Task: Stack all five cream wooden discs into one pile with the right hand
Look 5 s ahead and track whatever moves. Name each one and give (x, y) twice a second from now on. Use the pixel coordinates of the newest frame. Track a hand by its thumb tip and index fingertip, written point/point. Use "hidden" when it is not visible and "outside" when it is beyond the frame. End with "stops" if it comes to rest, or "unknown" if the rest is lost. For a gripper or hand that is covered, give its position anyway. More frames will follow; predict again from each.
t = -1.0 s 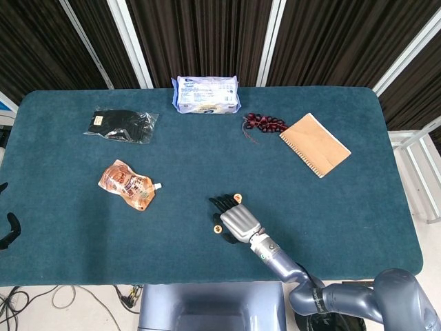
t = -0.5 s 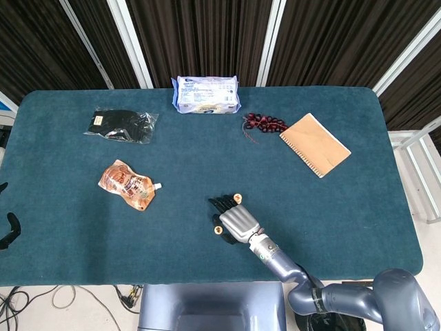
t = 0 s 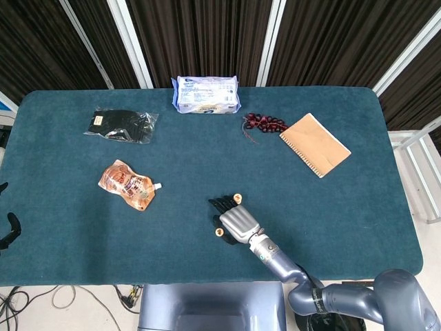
cream wooden disc: (219, 232) (220, 231) (225, 215) (237, 199) (241, 197) (239, 198) stops
right robot hand: (223, 235)/(218, 226) (223, 234)/(218, 225) (228, 220)/(224, 210) (240, 204)/(236, 194) (244, 201)/(241, 192) (243, 202)/(239, 193) (241, 202)/(238, 193) (240, 202)/(237, 192) (241, 202)/(235, 189) (242, 200)/(236, 185) (271, 202)/(263, 175)

